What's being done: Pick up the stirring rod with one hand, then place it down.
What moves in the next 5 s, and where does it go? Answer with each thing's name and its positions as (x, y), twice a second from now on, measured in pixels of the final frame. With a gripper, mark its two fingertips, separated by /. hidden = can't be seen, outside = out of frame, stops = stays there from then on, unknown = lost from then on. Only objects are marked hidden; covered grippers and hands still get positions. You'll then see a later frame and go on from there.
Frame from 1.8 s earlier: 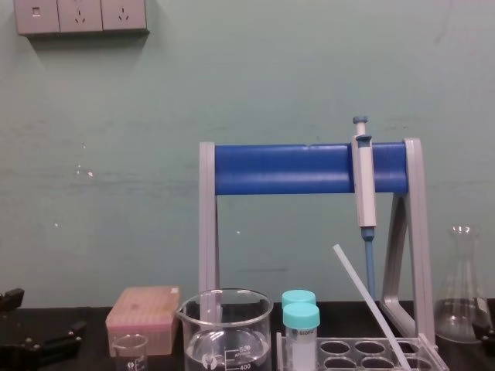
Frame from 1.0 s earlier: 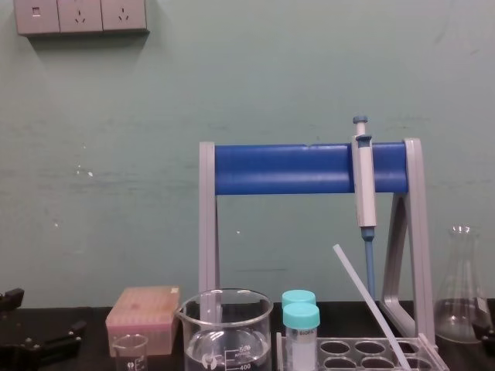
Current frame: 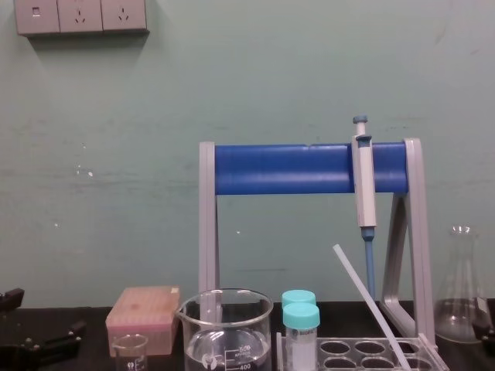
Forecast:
white stirring rod: (385, 331) (385, 331) (385, 331) (385, 331) (385, 331) (385, 331) (385, 331) (386, 330) (381, 299) (374, 232) (375, 184)
right black gripper: (476, 329)/(493, 318) (430, 289)/(466, 265) (382, 255)/(429, 223) (342, 271)/(383, 247) (329, 294)/(368, 272) (328, 299)/(366, 276) (333, 293)/(360, 278) (343, 289)/(355, 282) (346, 252)/(352, 249) (347, 181)/(354, 178) (353, 134)/(361, 131)

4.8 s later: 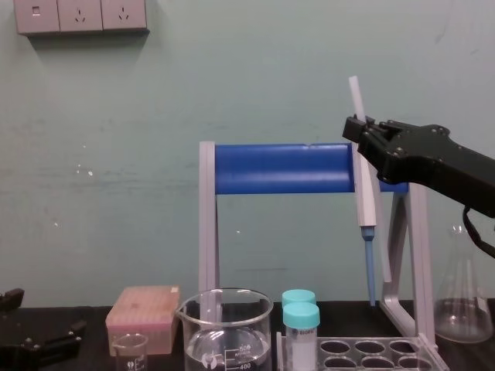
white stirring rod: (371, 179) (381, 191) (391, 203) (398, 209) (398, 209) (398, 209) (398, 209) (398, 209) (398, 209) (401, 217) (405, 227)
right black gripper: (349, 129)/(357, 126) (359, 140)/(367, 137) (369, 152)/(377, 149) (375, 158)/(383, 155) (375, 158)/(383, 155) (375, 158)/(383, 155) (375, 158)/(383, 155) (375, 158)/(383, 155) (375, 158)/(383, 155) (377, 166)/(385, 163) (379, 177)/(387, 174)

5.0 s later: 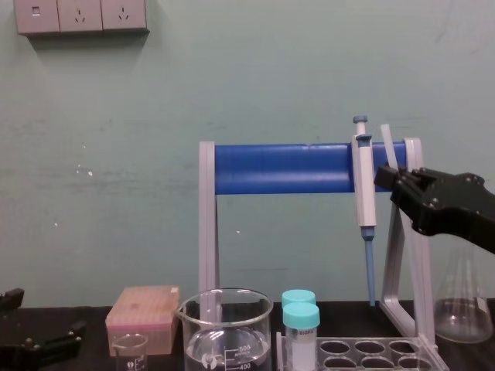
white stirring rod: (405, 227) (399, 248) (394, 269) (390, 298) (390, 314) (390, 317) (388, 324) (387, 330) stops
right black gripper: (379, 177)/(387, 174) (374, 197)/(382, 194) (369, 218)/(377, 215) (364, 248)/(371, 245) (361, 265)/(369, 262) (360, 267)/(371, 262) (351, 270)/(376, 256) (343, 273)/(381, 250) (398, 190)/(447, 179) (430, 269)/(484, 262) (435, 297)/(490, 292)

